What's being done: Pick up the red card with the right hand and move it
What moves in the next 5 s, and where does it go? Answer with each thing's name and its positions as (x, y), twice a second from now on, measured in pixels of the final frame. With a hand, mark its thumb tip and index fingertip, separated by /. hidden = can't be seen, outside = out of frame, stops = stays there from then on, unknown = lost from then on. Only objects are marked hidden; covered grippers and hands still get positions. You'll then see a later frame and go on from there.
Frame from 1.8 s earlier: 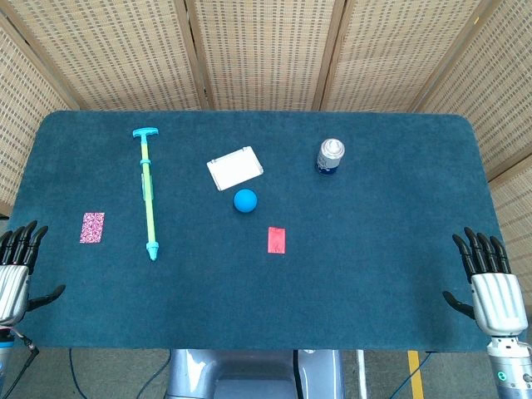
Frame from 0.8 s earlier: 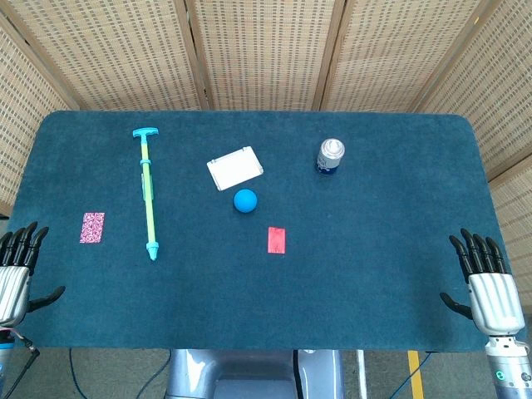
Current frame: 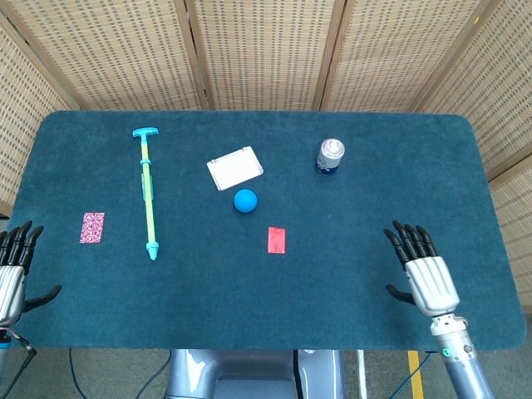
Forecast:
right robot hand: (387, 286)/(385, 230) (333, 271)/(327, 217) (292, 262)/(286, 210) (279, 262)/(274, 210) (275, 259)/(270, 209) (274, 254)/(271, 207) (273, 246)/(270, 203) (274, 244)/(270, 204) (276, 252)/(270, 212) (275, 256)/(270, 216) (276, 252)/(274, 224)

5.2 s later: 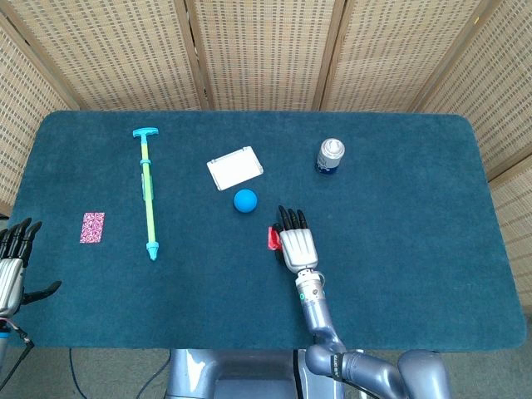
red card: (276, 239) (277, 239) (277, 239) (277, 239) (275, 237) (274, 236) (273, 231) (275, 219) (285, 211) (300, 231) (311, 272)
left robot hand: (61, 282)/(41, 223) (61, 282)/(42, 223) (62, 283)/(43, 223) (62, 282)/(44, 223) (62, 282)/(44, 223) (60, 280)/(41, 221) (59, 279)/(39, 220) (58, 279)/(39, 220) (61, 281)/(43, 221) (67, 284)/(53, 224) (73, 286)/(61, 228)
right robot hand: (276, 250)/(276, 230) (277, 250)/(277, 243) (277, 250)/(277, 246) (277, 250)/(277, 246) (275, 245)/(274, 241) (274, 239)/(274, 235) (273, 228)/(274, 225) (275, 215)/(276, 212) (286, 209)/(286, 206) (303, 229)/(304, 225) (320, 267)/(321, 263)

